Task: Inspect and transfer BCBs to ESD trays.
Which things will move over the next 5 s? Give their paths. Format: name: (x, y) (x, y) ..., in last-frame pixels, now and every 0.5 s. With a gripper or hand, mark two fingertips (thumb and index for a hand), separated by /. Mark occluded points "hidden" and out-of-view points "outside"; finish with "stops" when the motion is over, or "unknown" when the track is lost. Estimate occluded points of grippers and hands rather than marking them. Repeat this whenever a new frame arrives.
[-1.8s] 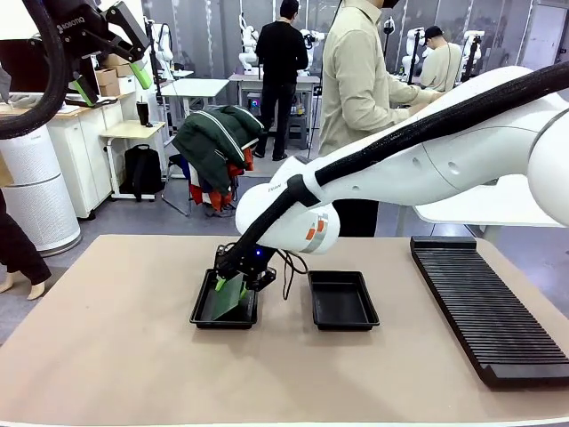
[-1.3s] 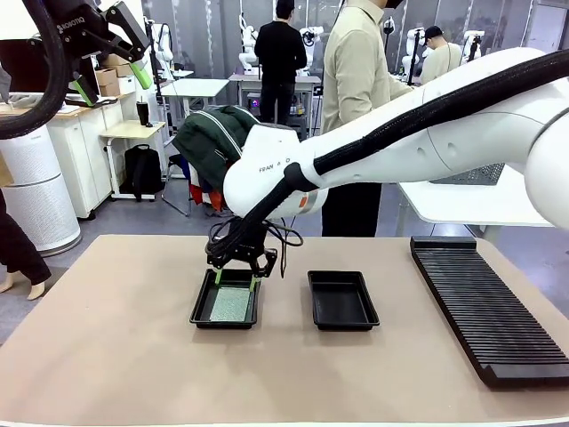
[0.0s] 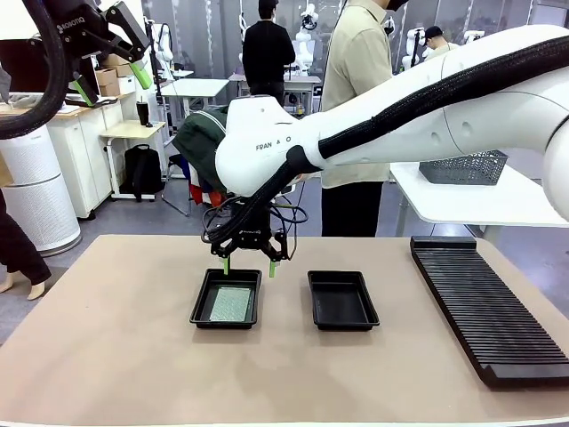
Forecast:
hand on the left: outside outside outside outside outside outside outside outside outside (380, 120)/(387, 127) (351, 168)/(348, 178)
robot's left gripper: (147, 87)/(98, 102) (147, 87)/(98, 102) (147, 87)/(98, 102) (148, 90)/(99, 105) (169, 125)/(122, 138) (199, 172)/(154, 182) (214, 217)/(172, 223) (224, 237)/(185, 242) (222, 256)/(184, 260) (218, 274)/(180, 276) (218, 276)/(181, 279)
robot's right gripper: (270, 274)/(229, 270) (270, 274)/(229, 270) (270, 274)/(229, 270) (270, 266)/(229, 260) (290, 254)/(249, 242) (312, 254)/(274, 235) (331, 254)/(296, 232) (340, 253)/(307, 229) (338, 254)/(304, 230) (338, 254)/(305, 230) (342, 256)/(307, 233)

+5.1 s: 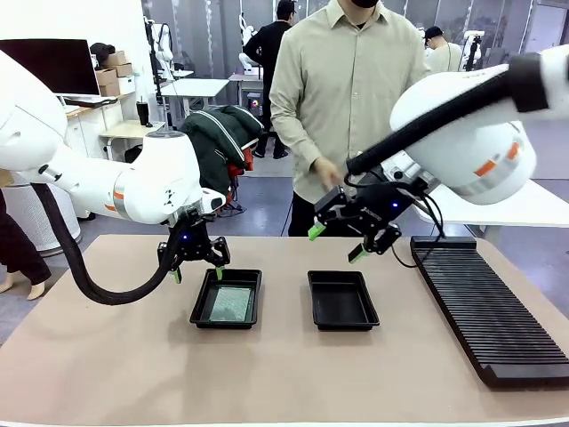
green circuit board: (230, 304) (230, 304) (230, 304) (230, 304) (230, 304) (230, 304) (230, 304) (229, 303) (229, 303) (229, 303) (213, 301)
black plastic tray: (227, 299) (227, 299) (227, 299) (227, 299) (227, 299) (227, 299) (226, 298) (226, 298) (226, 298) (226, 297) (209, 295)
green circuit board: hidden (483, 253) (483, 282) stops
hand on the left: (343, 180)/(339, 190) (300, 211)/(294, 213) (298, 206)/(293, 208) (292, 209)/(287, 212) (291, 216)/(286, 219) (298, 226)/(293, 231) (325, 221)/(320, 226) (344, 215)/(340, 222) outside outside outside
hand on the right: outside (488, 240)/(501, 245) (485, 270)/(493, 278) (477, 242)/(487, 249) (451, 216)/(461, 221) (400, 189)/(405, 195) (384, 179)/(385, 187) (380, 175)/(378, 184) outside outside outside
robot's left gripper: (218, 276)/(181, 279) (218, 276)/(181, 279) (217, 283)/(180, 286) (215, 288)/(180, 290) (212, 291)/(184, 293) (210, 294)/(193, 295) (203, 296)/(198, 296) (202, 297)/(201, 297) (203, 297)/(202, 297) (203, 295)/(201, 295) (196, 294)/(195, 294)
robot's right gripper: (347, 259)/(311, 236) (371, 274)/(330, 253) (384, 290)/(337, 266) stops

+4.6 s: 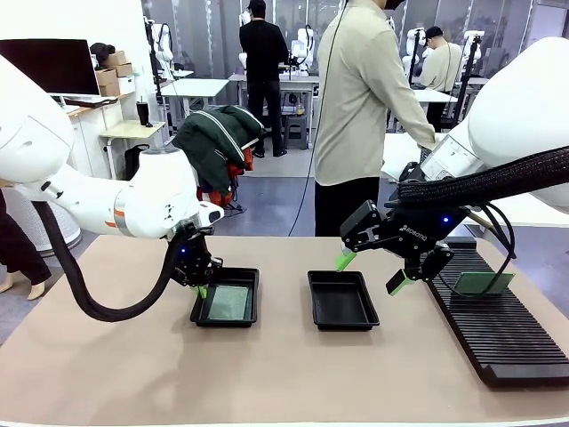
green circuit board: (229, 302) (209, 300) (190, 298) (147, 299) (114, 302) (106, 306) stops
black plastic tray: (226, 297) (205, 295) (184, 293) (142, 293) (109, 295) (101, 299) stops
hand on the left: outside outside (449, 90)/(458, 98) (445, 95)/(453, 101) (436, 108)/(441, 113) (422, 126)/(426, 132) (424, 127)/(427, 132) (430, 123)/(434, 130) (437, 120)/(440, 127) (447, 114)/(453, 119) (452, 113)/(457, 118)
hand on the right: outside outside (438, 86)/(448, 84) (438, 92)/(449, 91) (440, 106)/(454, 103) (444, 127)/(463, 117) (444, 127)/(463, 118) (444, 123)/(458, 120) (444, 120)/(453, 122) (444, 109)/(451, 113) (440, 109)/(446, 114)
robot's left gripper: (203, 294)/(201, 294) (194, 292)/(193, 293) (172, 289)/(170, 289) (123, 289)/(122, 290) (83, 293)/(82, 293) (81, 298)/(80, 298) (82, 300)/(81, 300) (87, 297)/(75, 301) (88, 286)/(61, 296) (74, 263)/(36, 270) (69, 241)/(22, 243)

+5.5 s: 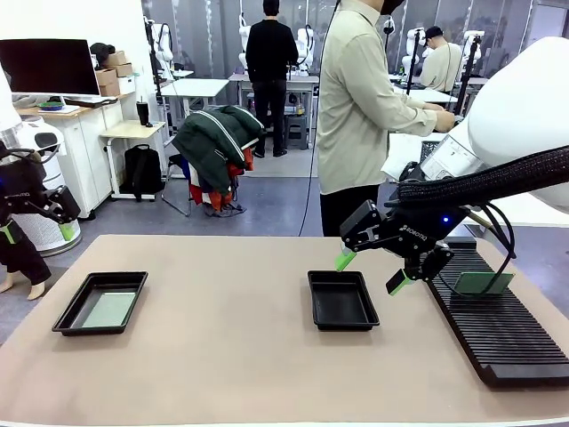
hand on the left: (453, 115)/(458, 120) (453, 116)/(459, 122) (453, 118)/(459, 125) (450, 110)/(457, 123) (451, 111)/(453, 120) (450, 114)/(451, 120) (444, 115)/(445, 122) (437, 111)/(440, 119) (431, 103)/(438, 116) (402, 133)/(407, 145) (369, 172)/(368, 182)
hand on the right: (441, 110)/(448, 115) outside outside (431, 109)/(439, 112) (421, 112)/(429, 114) (420, 114)/(429, 115) (423, 115)/(433, 116) (426, 110)/(435, 109) (430, 105)/(439, 102) (431, 118)/(441, 117) (433, 135)/(441, 137)
robot's right gripper: (386, 291)/(338, 267) (386, 291)/(338, 267) (386, 291)/(338, 267) (387, 291)/(338, 267) (447, 271)/(401, 259) outside outside outside outside outside outside

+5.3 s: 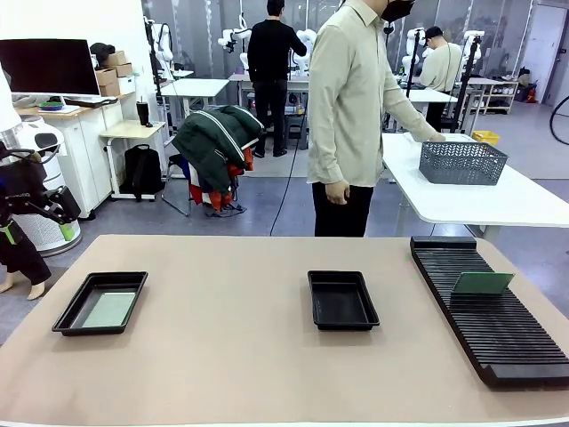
hand on the left: (349, 196)/(345, 204) (337, 193)/(333, 199) (342, 195)/(338, 202) (355, 199)/(351, 204) (362, 207)/(357, 212) (367, 210)/(361, 216) (368, 206)/(362, 212) (375, 200)/(369, 206) (383, 190)/(377, 197) (382, 190)/(377, 197) (374, 190)/(369, 197)
hand on the right: (434, 145)/(442, 149) (404, 111)/(410, 114) outside outside outside outside outside outside outside outside outside
robot's right gripper: outside (544, 217)/outside (514, 234)/(535, 263) (495, 249)/(512, 276) (490, 258)/(506, 285) (484, 266)/(499, 293) (481, 267)/(496, 295) (482, 267)/(496, 294) (484, 266)/(496, 289) (488, 271)/(498, 290) (490, 275)/(498, 290)

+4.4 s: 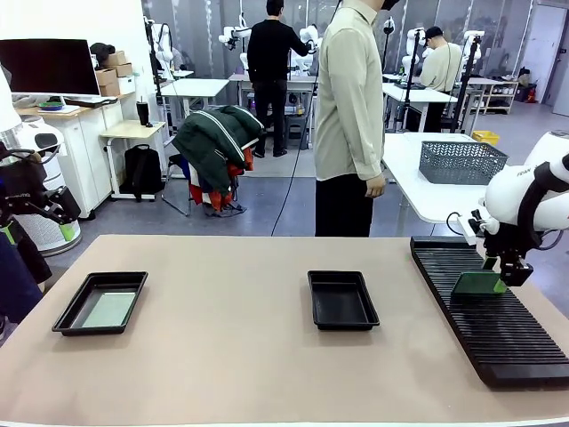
green circuit board: (483, 284) (483, 284) (483, 284) (483, 284) (482, 283) (481, 282) (497, 258) (527, 215) (552, 178) (566, 153) (565, 152)
hand on the left: (384, 189)/(379, 197) (376, 190)/(371, 197) (373, 192)/(367, 199) (371, 194)/(365, 200) (374, 199)/(367, 206) (373, 207)/(365, 214) stops
robot's right gripper: (488, 270)/(498, 290) (490, 275)/(498, 291) (490, 276)/(496, 287) (490, 279)/(493, 285) (490, 281)/(491, 283) (490, 282)/(491, 282) (503, 258)/(503, 258) (544, 212)/(544, 213) outside outside outside

